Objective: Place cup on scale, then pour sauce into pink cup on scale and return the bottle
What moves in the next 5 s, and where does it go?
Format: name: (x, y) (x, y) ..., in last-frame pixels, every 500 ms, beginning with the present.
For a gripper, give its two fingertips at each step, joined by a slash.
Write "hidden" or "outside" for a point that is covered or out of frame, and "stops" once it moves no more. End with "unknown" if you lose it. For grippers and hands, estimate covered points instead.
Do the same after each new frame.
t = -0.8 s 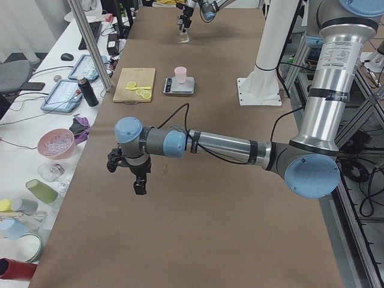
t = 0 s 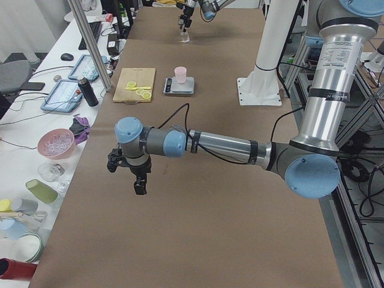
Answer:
robot's right gripper: (184, 33)/(181, 30) (185, 32)/(181, 29) (185, 32)/(181, 28) (189, 31)/(184, 28) (192, 31)/(187, 29) (192, 30)/(187, 28) (192, 29)/(187, 27) (194, 28)/(190, 27) (196, 27)/(192, 26) (200, 26)/(196, 25) (201, 24)/(198, 22)

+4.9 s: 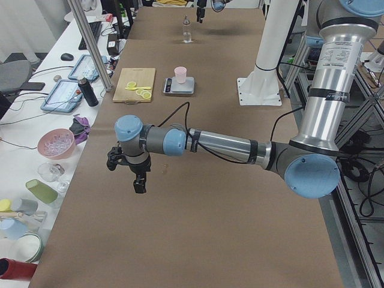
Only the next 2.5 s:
robot's right gripper: (201, 24)/(198, 23) (196, 20)/(194, 18) (183, 14)/(183, 10) (174, 6)/(175, 1) (177, 5)/(177, 0) (181, 6)/(182, 0)

